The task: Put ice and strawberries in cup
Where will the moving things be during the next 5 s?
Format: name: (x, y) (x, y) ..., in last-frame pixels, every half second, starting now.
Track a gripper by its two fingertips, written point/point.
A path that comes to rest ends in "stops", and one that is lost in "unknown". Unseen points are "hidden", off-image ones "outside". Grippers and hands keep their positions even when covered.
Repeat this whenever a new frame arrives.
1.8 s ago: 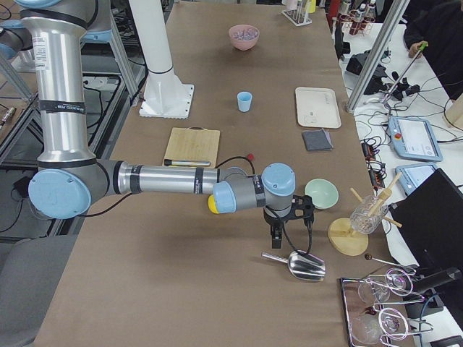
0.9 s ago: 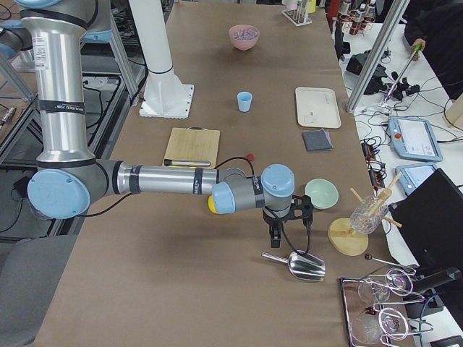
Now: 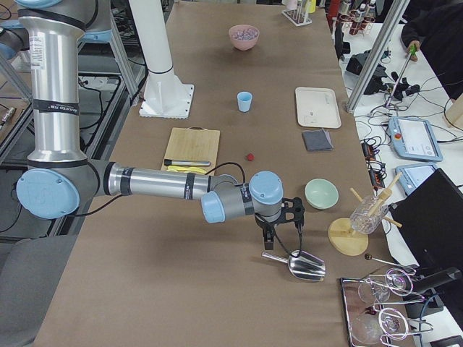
robot's left gripper: outside/(270, 4) outside/(269, 5) outside/(269, 4) outside/(265, 2) (267, 8)/(260, 13) (259, 22)/(250, 27) (248, 25)/(238, 29) (245, 28)/(236, 32) stops
robot's right gripper: (268, 219)/(269, 243) (268, 218)/(269, 243) (268, 218)/(270, 243) (267, 219)/(268, 243) (262, 220)/(264, 244) (260, 219)/(262, 243) (258, 218)/(261, 242) (251, 221)/(254, 245) stops

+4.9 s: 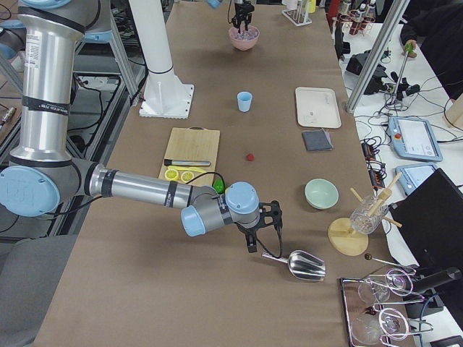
clear ice cube: (241, 35) (241, 35) (241, 35) (241, 35) (243, 34) (245, 34) (247, 37) (248, 50) (246, 63) (243, 76) (244, 84)
robot's left gripper: (245, 32)/(238, 34) (244, 32)/(239, 34) (243, 33)/(237, 35) (242, 33)/(237, 35) (240, 34)/(237, 35) (241, 32)/(239, 32) (250, 36)/(248, 37) (248, 50)/(248, 51) (243, 63)/(243, 64) (243, 77)/(242, 78) (246, 85)/(245, 87)

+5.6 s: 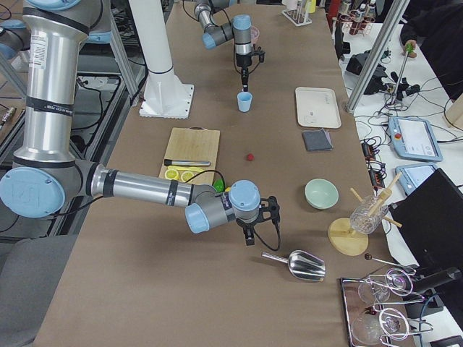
robot's left gripper: (245, 90)/(245, 92) (246, 89)/(245, 92) (249, 71)/(247, 78) (255, 54)/(250, 62) (260, 42)/(253, 50) (262, 27)/(256, 35) (256, 21)/(252, 27) (250, 24)/(250, 29) (249, 29)/(249, 34) (247, 32)/(247, 36) (246, 33)/(246, 37)

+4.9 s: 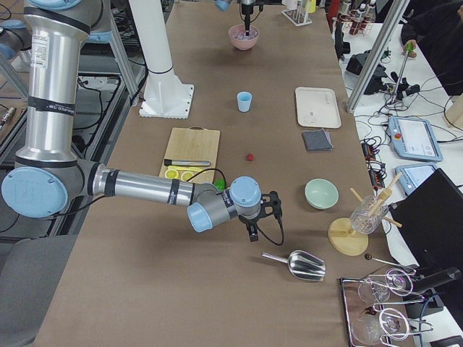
clear ice cube: (245, 38) (245, 38) (245, 38) (245, 38) (247, 40) (248, 42) (246, 56) (240, 78) (240, 88) (242, 92) hidden
robot's left gripper: (246, 33)/(246, 37) (244, 33)/(244, 37) (244, 35)/(243, 38) (243, 37)/(243, 38) (243, 36)/(243, 37) (246, 38)/(246, 39) (250, 56)/(250, 57) (238, 80)/(238, 81) (240, 89)/(240, 90) (242, 91)/(242, 93) (245, 92)/(245, 93)

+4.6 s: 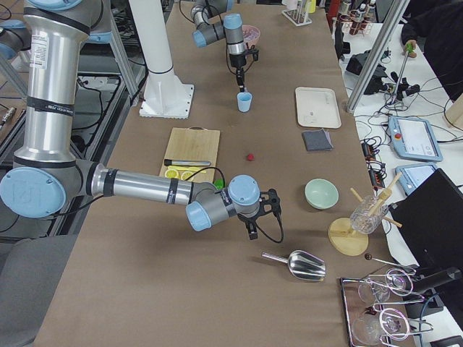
robot's left gripper: (243, 91)/(243, 93) (245, 92)/(245, 93) (245, 90)/(244, 94) (249, 80)/(247, 87) (261, 63)/(258, 71) (264, 46)/(259, 53) (262, 31)/(256, 38) (252, 21)/(251, 26) (248, 23)/(249, 26) (246, 29)/(248, 33) (243, 33)/(244, 36)
robot's right gripper: (247, 210)/(252, 232) (247, 210)/(252, 233) (247, 211)/(252, 233) (246, 210)/(250, 233) (245, 210)/(250, 233) (247, 208)/(252, 230) (247, 207)/(253, 229) (248, 205)/(254, 228) (249, 202)/(255, 224) stops

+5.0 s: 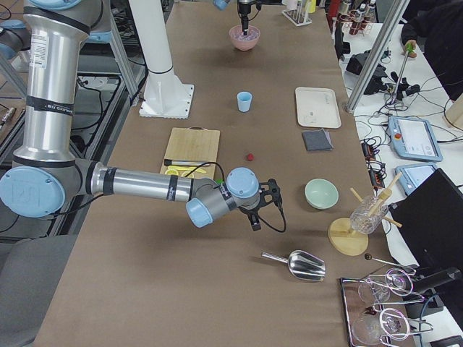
clear ice cube: (240, 38) (240, 38) (240, 38) (240, 38) (240, 38) (240, 38) (240, 38) (248, 43) (255, 48) (254, 61) (251, 75)
robot's left gripper: (242, 33)/(244, 36) (241, 34)/(242, 38) (240, 36)/(241, 39) (239, 37)/(240, 40) (239, 38)/(239, 40) (238, 38)/(239, 40) (238, 38)/(239, 39) (243, 35)/(243, 36) (254, 43)/(255, 44) (248, 62)/(249, 64) (247, 76)/(248, 78)

